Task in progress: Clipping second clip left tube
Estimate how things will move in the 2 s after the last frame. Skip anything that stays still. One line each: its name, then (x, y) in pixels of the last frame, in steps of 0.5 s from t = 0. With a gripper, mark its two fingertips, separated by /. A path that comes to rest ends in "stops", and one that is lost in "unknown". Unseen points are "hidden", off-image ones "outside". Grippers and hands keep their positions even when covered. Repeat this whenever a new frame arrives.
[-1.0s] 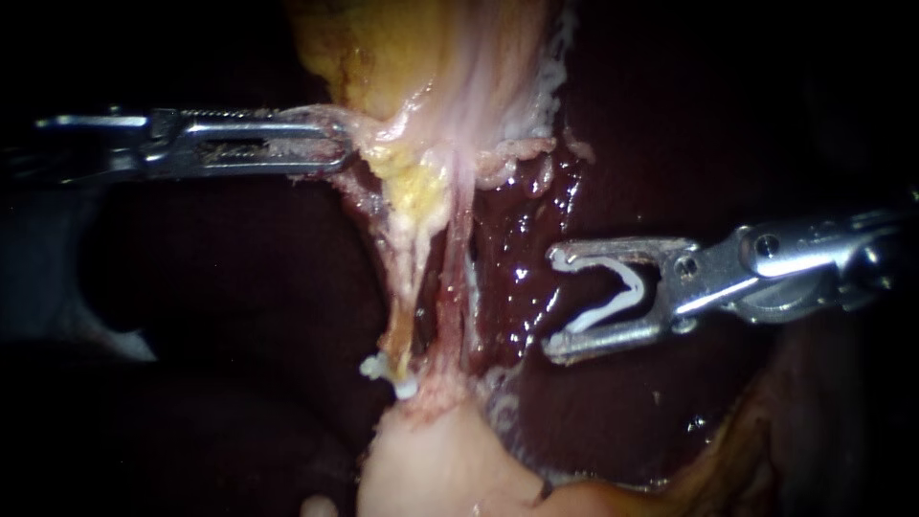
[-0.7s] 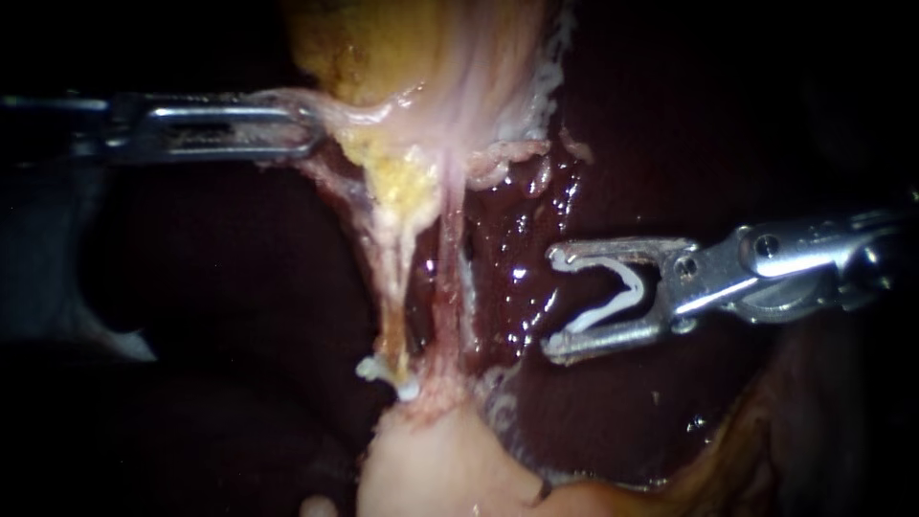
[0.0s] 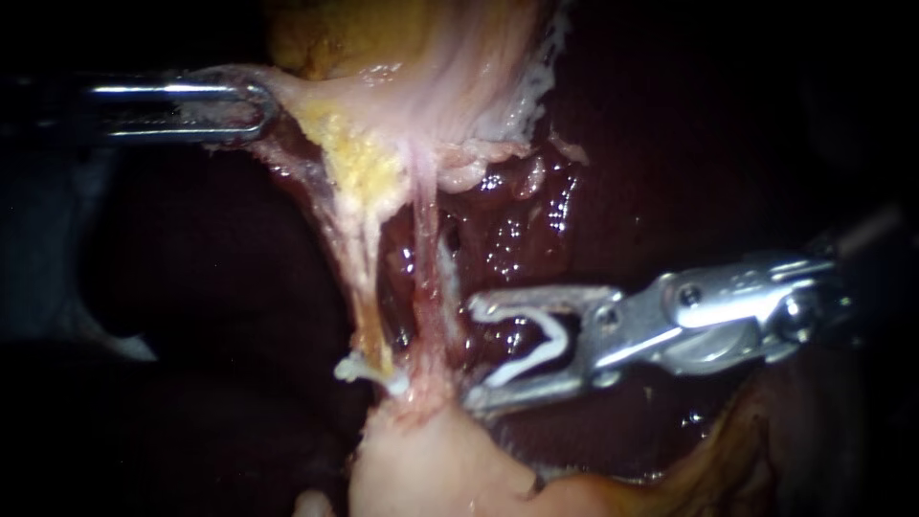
open white surgical clip: (524, 345) (441, 348) (427, 333) (387, 373) (347, 413)
pale yellowish tissue tube: (363, 294) (365, 296) (365, 297) (356, 311) (348, 325)
closed white surgical clip: (372, 375) (372, 375) (366, 375) (356, 392) (347, 409)
right gripper: (472, 304)/(467, 401) (399, 314)/(388, 402) (383, 302)/(373, 383) (343, 339)/(332, 425) (302, 377)/(291, 466)

